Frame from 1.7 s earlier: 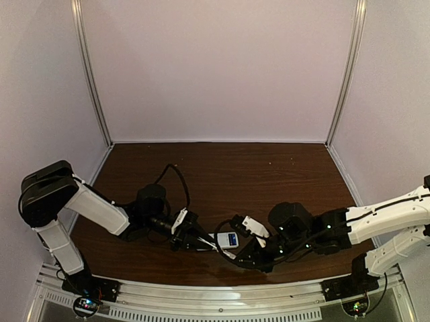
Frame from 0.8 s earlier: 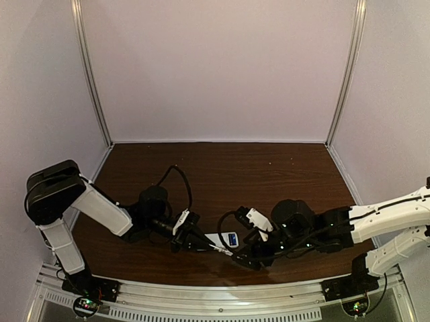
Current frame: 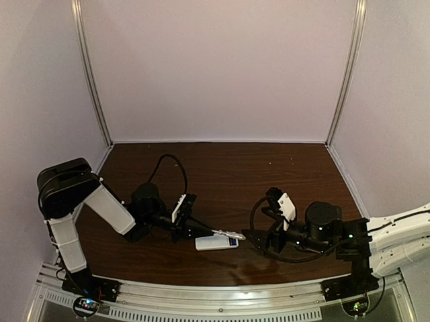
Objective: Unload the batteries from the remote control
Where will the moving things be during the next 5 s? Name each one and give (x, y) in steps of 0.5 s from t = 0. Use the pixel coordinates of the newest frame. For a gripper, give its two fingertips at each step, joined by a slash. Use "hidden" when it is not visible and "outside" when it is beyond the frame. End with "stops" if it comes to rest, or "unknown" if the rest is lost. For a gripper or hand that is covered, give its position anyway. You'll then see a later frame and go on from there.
clear-handled screwdriver: (225, 233) (223, 229) (222, 221) (224, 210) (224, 210) (225, 210) (225, 211) stops
left gripper: (214, 234)/(215, 231) (212, 230)/(214, 227) (212, 222)/(213, 219) (214, 213)/(214, 209) (214, 212)/(215, 208) (214, 213)/(215, 210) (214, 213)/(215, 210) (214, 213)/(215, 210) (214, 213)/(215, 210) (214, 214)/(215, 210) (212, 210)/(213, 203)
right gripper: (242, 232)/(261, 209) (239, 230)/(259, 208) (238, 226)/(259, 205) (239, 217)/(257, 201) (237, 212)/(247, 202) (232, 214)/(236, 207) (227, 214)/(229, 208) (224, 214)/(226, 209) stops

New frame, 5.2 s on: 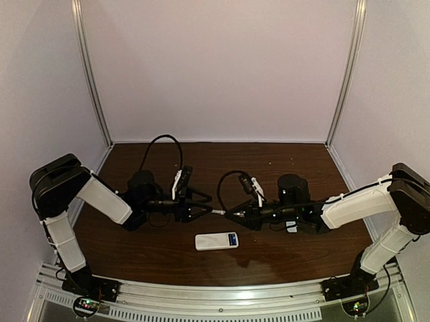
clear-handled screwdriver: (224, 213) (228, 208) (229, 199) (233, 197) (239, 191) (251, 188) (260, 188) (263, 191) (265, 192) (267, 193) (264, 191)
left gripper: (212, 209)/(212, 199) (210, 205)/(202, 189) (204, 203)/(190, 185) (205, 213)/(195, 192) (202, 226)/(199, 203) (204, 237)/(205, 214) (212, 248)/(212, 224) (217, 249)/(216, 226) (222, 249)/(221, 227) (224, 247)/(222, 228) (223, 244)/(222, 226)
right gripper: (224, 215)/(226, 211) (230, 211)/(232, 207) (229, 202)/(230, 198) (232, 199)/(233, 195) (239, 194)/(241, 190) (250, 192)/(252, 187) (260, 192)/(261, 188) (263, 194)/(264, 190) (265, 195)/(267, 191) (267, 196)/(268, 192) (263, 194)/(264, 190)

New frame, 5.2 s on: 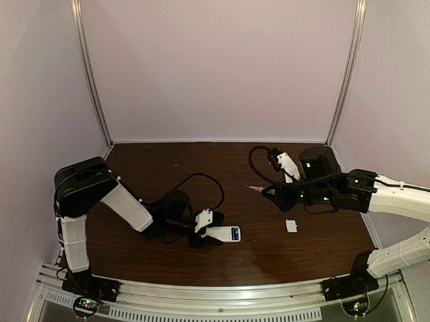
clear-handled screwdriver: (263, 190) (264, 186) (266, 184) (263, 189) (260, 203) (256, 218) (253, 220) (250, 222) stops
white remote control: (219, 234) (217, 224) (216, 212) (216, 216) (215, 223) (215, 231) stops
left gripper: (223, 243)/(222, 225) (221, 232)/(218, 215) (221, 220)/(218, 203) (221, 224)/(220, 207) (218, 232)/(219, 215) (216, 240)/(218, 223) stops
right gripper: (261, 193)/(263, 188) (262, 189)/(264, 185) (265, 188)/(267, 183) (264, 192)/(265, 188) (259, 207)/(259, 202) (255, 221)/(254, 217) (252, 223)/(251, 218) (249, 224)/(248, 220) stops

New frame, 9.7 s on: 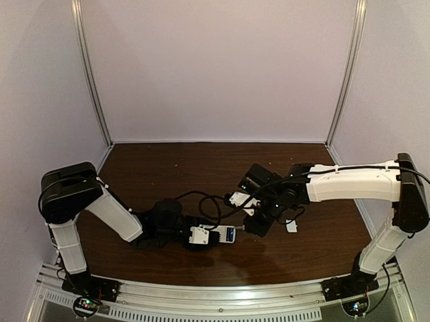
clear-handled screwdriver: (247, 226) (245, 222) (244, 219) (243, 216) (242, 213) (241, 209) (245, 199) (254, 200) (252, 212) (249, 217) (248, 217)
white remote control: (215, 233) (215, 230) (215, 227) (215, 226) (215, 225) (216, 224) (217, 227) stops
left gripper: (218, 243)/(218, 225) (219, 239)/(217, 221) (220, 236)/(217, 218) (221, 235)/(217, 218) (221, 233)/(217, 216) (221, 233)/(217, 215) (223, 236)/(218, 218) stops
right gripper: (245, 229)/(244, 224) (244, 226)/(243, 221) (243, 223)/(242, 218) (242, 221)/(241, 217) (242, 219)/(240, 214) (241, 214)/(239, 210) (246, 204)/(244, 200) (253, 204)/(251, 200) (251, 216)/(249, 211) (247, 220)/(245, 216) (246, 220)/(244, 216)

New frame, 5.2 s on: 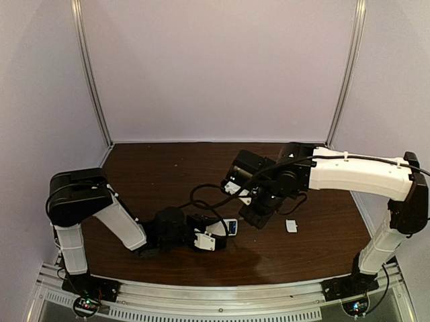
clear-handled screwdriver: (247, 217) (243, 218) (240, 220) (240, 221) (239, 222) (240, 221) (239, 222) (241, 222) (243, 222) (244, 224) (246, 227)
right gripper: (246, 220)/(244, 216) (242, 221)/(240, 217) (239, 224)/(237, 220) (239, 225)/(236, 221) (238, 226)/(236, 222) (238, 225)/(236, 221) (238, 226)/(236, 222) (239, 226)/(237, 222) (241, 226)/(239, 222) (243, 228)/(241, 224) (244, 231)/(242, 227)

